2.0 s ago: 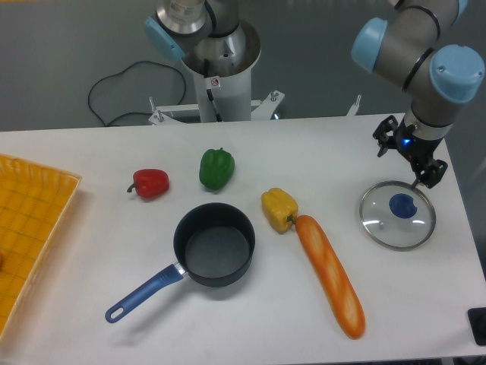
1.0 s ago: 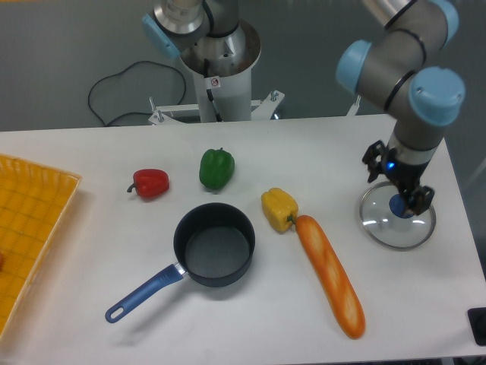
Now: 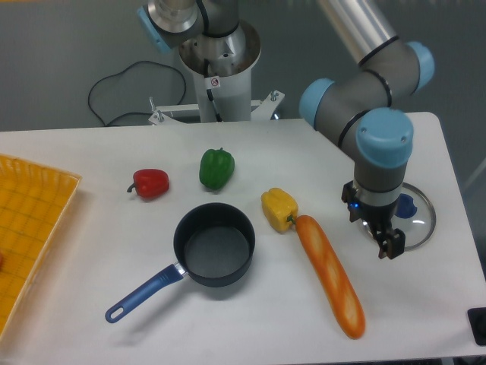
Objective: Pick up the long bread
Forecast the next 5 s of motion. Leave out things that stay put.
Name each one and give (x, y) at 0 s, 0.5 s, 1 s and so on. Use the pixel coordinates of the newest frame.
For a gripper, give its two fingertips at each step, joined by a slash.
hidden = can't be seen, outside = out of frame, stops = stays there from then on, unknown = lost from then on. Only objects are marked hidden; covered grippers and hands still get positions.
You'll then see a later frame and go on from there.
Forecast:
gripper: (383, 254)/(355, 221) (365, 268)/(341, 233) (349, 277)/(326, 241) (346, 279)/(324, 244) (344, 281)/(323, 246) (340, 283)/(320, 248) (339, 284)/(319, 249) (337, 288)/(318, 256) (333, 282)/(322, 263) (334, 276)/(325, 261) (334, 275)/(325, 261)

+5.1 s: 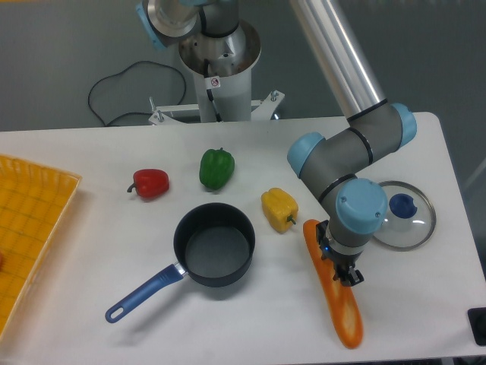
long bread loaf: (333, 283) (333, 283) (333, 283) (333, 281) (334, 277) (332, 268) (329, 267) (317, 276) stops
yellow bell pepper: (279, 209) (279, 209) (279, 209) (279, 209) (279, 209) (279, 209) (279, 208) (275, 203) (270, 198) stops
gripper: (336, 276)/(324, 258) (347, 283)/(327, 251) (349, 290)/(329, 257) (345, 294)/(327, 261) (339, 286)/(330, 268) (334, 276)/(334, 276) (335, 271)/(335, 271) (333, 261)/(333, 261) (330, 255)/(330, 255) (336, 271)/(324, 248) (330, 285)/(311, 248)

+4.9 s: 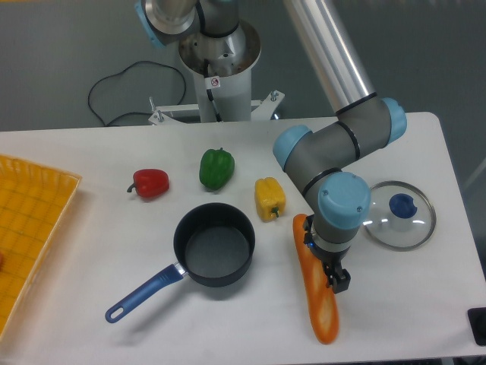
gripper: (330, 283)/(311, 246) (327, 286)/(310, 249) (325, 287)/(308, 251) (322, 283)/(310, 255) (318, 272)/(315, 267) (319, 268)/(319, 268) (320, 266)/(320, 266) (320, 266)/(318, 263) (339, 275)/(310, 254) (351, 276)/(308, 270) (342, 278)/(301, 272)

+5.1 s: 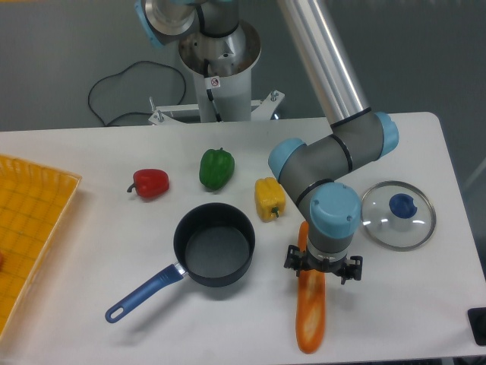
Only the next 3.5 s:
long bread loaf: (311, 287) (311, 287) (311, 287) (311, 287) (309, 284) (309, 282) (312, 259) (314, 242)
gripper: (341, 279)/(300, 272) (334, 282)/(294, 275) (327, 284)/(294, 277) (319, 283)/(302, 279) (310, 279)/(310, 279) (309, 278)/(309, 278) (313, 268)/(313, 268) (315, 229)/(315, 229)

